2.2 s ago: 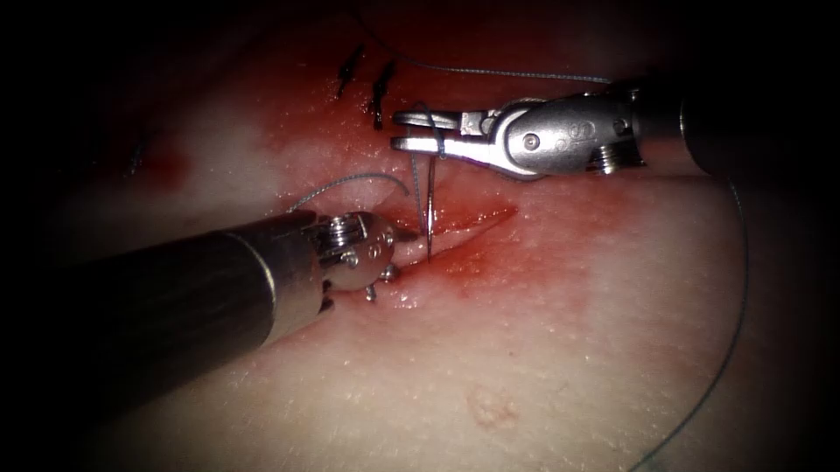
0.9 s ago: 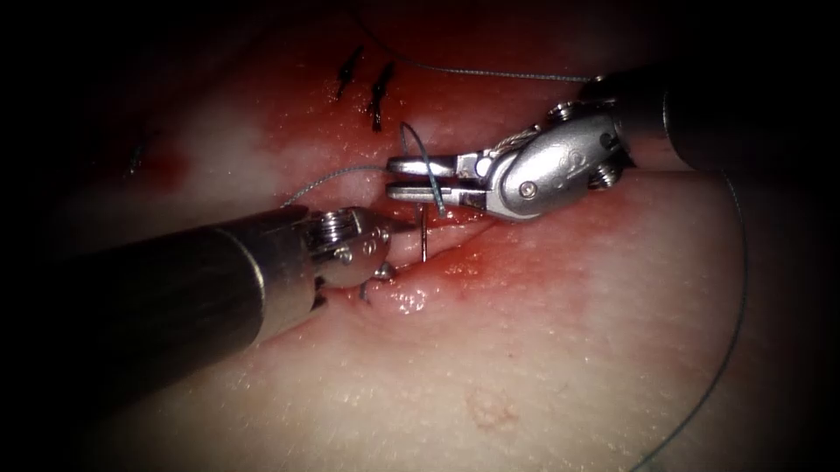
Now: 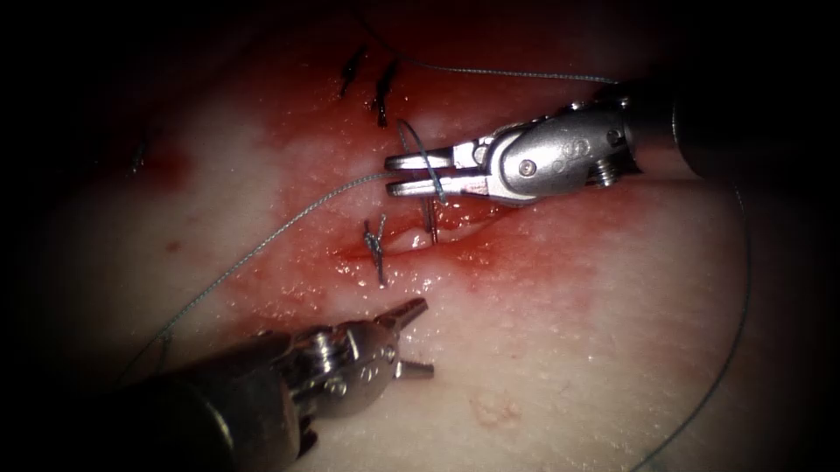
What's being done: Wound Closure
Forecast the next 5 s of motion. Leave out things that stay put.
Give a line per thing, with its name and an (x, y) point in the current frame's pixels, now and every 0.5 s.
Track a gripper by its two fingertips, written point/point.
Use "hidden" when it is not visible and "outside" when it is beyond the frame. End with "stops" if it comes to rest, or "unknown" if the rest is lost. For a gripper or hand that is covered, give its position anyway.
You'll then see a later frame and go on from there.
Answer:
curved suture needle: (430, 229) (430, 220) (430, 218) (430, 215) (432, 212) (438, 215) (434, 240) (433, 228) (434, 224) (441, 252) (442, 253)
left gripper: (424, 303)/(433, 372) (450, 319)/(458, 381) (453, 321)/(461, 379) (453, 320)/(461, 374) (454, 317)/(460, 369) (451, 321)/(458, 371) (407, 340)/(412, 391) (374, 353)/(381, 405) (385, 347)/(391, 400) (400, 334)/(406, 372) (418, 316)/(422, 374)
right gripper: (386, 163)/(387, 189) (383, 154)/(384, 180) (381, 149)/(383, 174) (379, 146)/(381, 170) (382, 145)/(382, 167) (394, 177)/(394, 193) (388, 216)/(391, 229) (388, 167)/(408, 226) (391, 144)/(391, 161) (400, 185)/(399, 202) (449, 176)/(457, 211)

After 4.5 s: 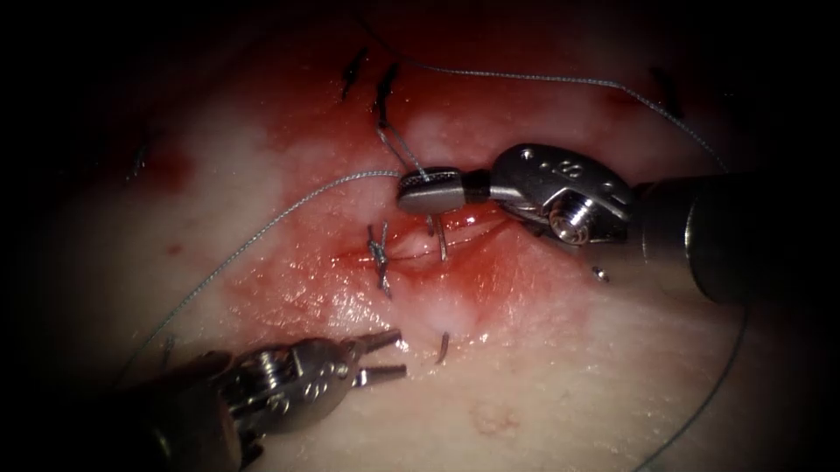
curved suture needle: (441, 252) (442, 253) (442, 255) (442, 258) (441, 267) (436, 305) (458, 427) (436, 358) (431, 379) (420, 403) (336, 366)
blue suture thread: (466, 210) (466, 210) (466, 210) (466, 210) (466, 211) (466, 220) (466, 236) (466, 236) (469, 239) (474, 244) (479, 255)
left gripper: (400, 334)/(406, 372) (418, 316)/(422, 374) (435, 297)/(439, 376) (452, 294)/(455, 352) (467, 303)/(469, 324) (474, 332)/(478, 351) (496, 459)/(496, 470) (471, 409)/(474, 443) outside outside outside
right gripper: (400, 185)/(399, 202) (449, 176)/(457, 211) (498, 166)/(515, 220) (520, 175)/(540, 238) (525, 194)/(540, 247) (533, 195)/(534, 207) (532, 164)/(533, 241) (491, 236)/(501, 319) (451, 244)/(459, 325) (419, 271)/(420, 283) (418, 397)/(420, 401)

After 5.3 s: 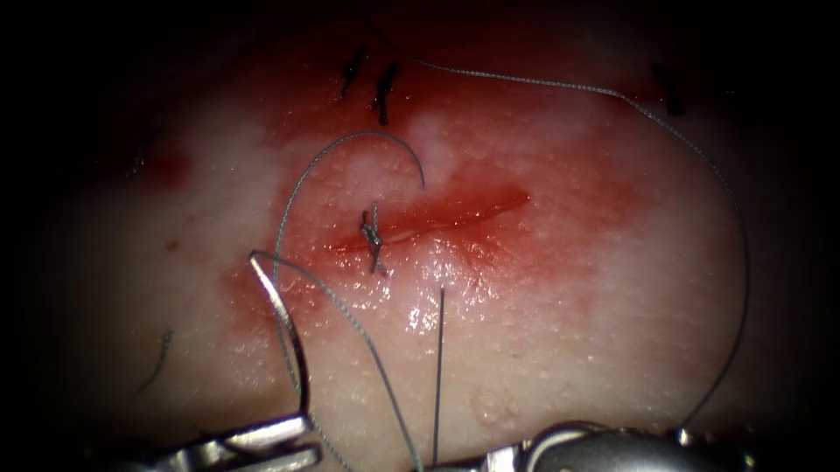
curved suture needle: (286, 344) (219, 304) (132, 270) (138, 252) (148, 210) (169, 156) (161, 160) (143, 145) (163, 147) (169, 149) (164, 143)
blue suture thread: (482, 261) (471, 254) (454, 243) (456, 242) (461, 240) (402, 240) (379, 206) (422, 193) (432, 190) (433, 190) (432, 183)
left gripper: (308, 422)/(319, 455) (233, 372)/(247, 404) (141, 335)/(156, 367) (147, 312)/(162, 344) (156, 261)/(172, 291) (189, 203)/(205, 233) (178, 210)/(193, 239) (157, 193)/(171, 219) (178, 194)/(193, 219) (185, 195)/(201, 220) (178, 185)/(193, 208)
right gripper: (417, 470)/(420, 470) (432, 406)/(437, 452) (465, 288)/(474, 390) (442, 269)/(447, 336) (436, 299)/(436, 313) outside outside (492, 319)/(493, 433) (469, 273)/(467, 361) (429, 258)/(424, 290) (429, 315)/(428, 330)

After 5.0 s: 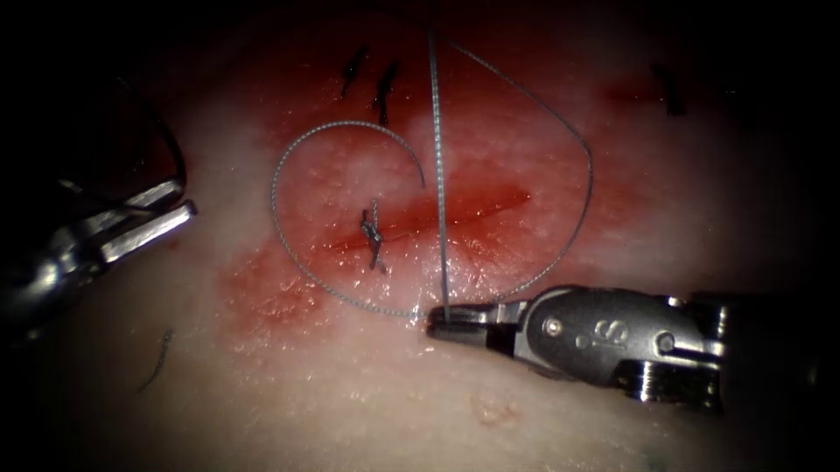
curved suture needle: (165, 144) (145, 130) (131, 120) (129, 117) (130, 116) (132, 117) (141, 120) (148, 124) (138, 122) (127, 119) (116, 116)
blue suture thread: (434, 180) (402, 225) (411, 232) (441, 204) (472, 169) (480, 164) (487, 186) (483, 245) (458, 263) (431, 279) (403, 294)
left gripper: (180, 186)/(194, 208) (159, 173)/(171, 195) (145, 163)/(157, 187) (142, 159)/(155, 183) (143, 157)/(157, 180) (147, 157)/(161, 181) (156, 161)/(169, 183) (164, 165)/(178, 187) (150, 162)/(164, 184) (135, 158)/(149, 181) (120, 154)/(134, 177)
right gripper: (429, 315)/(428, 330) outside outside outside (461, 254)/(466, 340) (429, 282)/(429, 303) (433, 342)/(431, 359) outside outside outside outside

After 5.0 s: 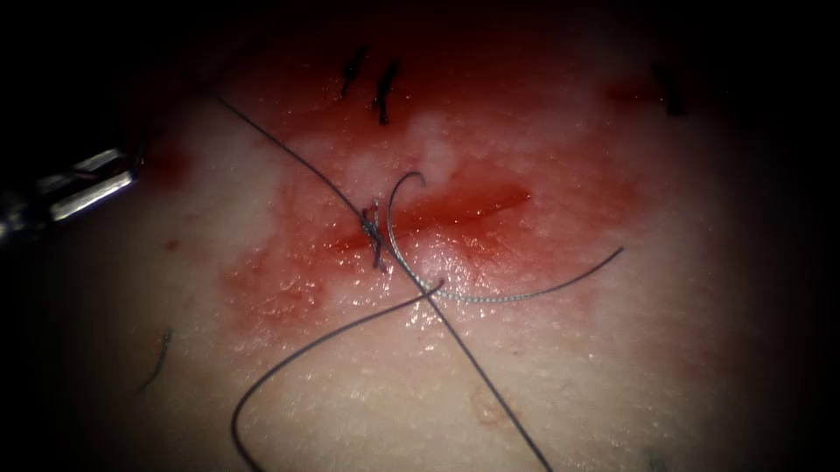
blue suture thread: (402, 295) (432, 289) (417, 274) (394, 278) (374, 302) (467, 233) (463, 243) (463, 256) (490, 239) (513, 244) (503, 241)
left gripper: (119, 153)/(133, 177) (124, 154)/(138, 179) (133, 157)/(147, 181) (136, 157)/(151, 181) stops
right gripper: outside (437, 398)/(446, 453) (420, 294)/(426, 391) (402, 281)/(405, 348) (386, 346)/(386, 362) (346, 467)/(349, 470) outside outside outside outside outside

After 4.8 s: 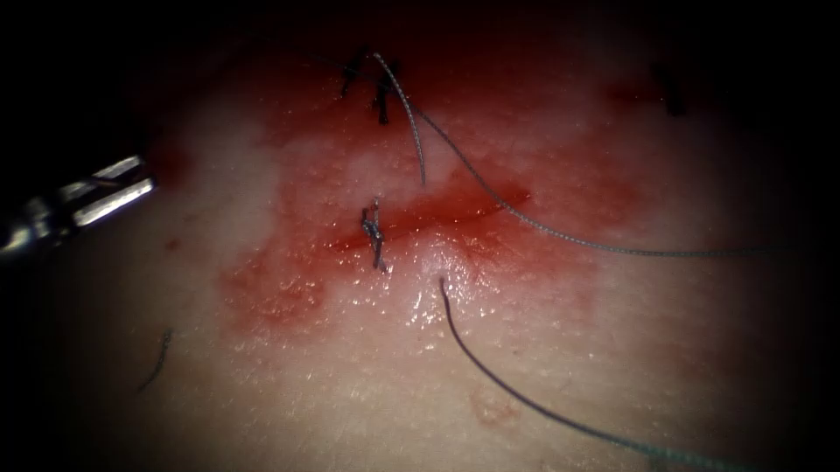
curved suture needle: (127, 119) (130, 119) (142, 126) (151, 129) (152, 130) (167, 134) (143, 132) (140, 135) (154, 151) (151, 212) (167, 268)
blue suture thread: (517, 246) (483, 233) (483, 233) (483, 233) (483, 233) (485, 232) (481, 227) (479, 224) stops
left gripper: (139, 160)/(154, 185) (144, 160)/(159, 185) (159, 169)/(172, 194) (169, 175)/(183, 198) (172, 177)/(186, 199) (190, 178)/(202, 199) (164, 166)/(173, 184) (163, 163)/(171, 179) (171, 162)/(190, 200) (131, 163)/(199, 300) (152, 230)/(251, 399)
right gripper: outside outside (449, 63)/(413, 157) (427, 78)/(389, 133) (377, 94)/(363, 111) (385, 83)/(380, 96) (451, 48)/(431, 93) (502, 96)/(478, 157) (524, 162)/(503, 222) (559, 139)/(537, 194) (592, 111)/(571, 180)

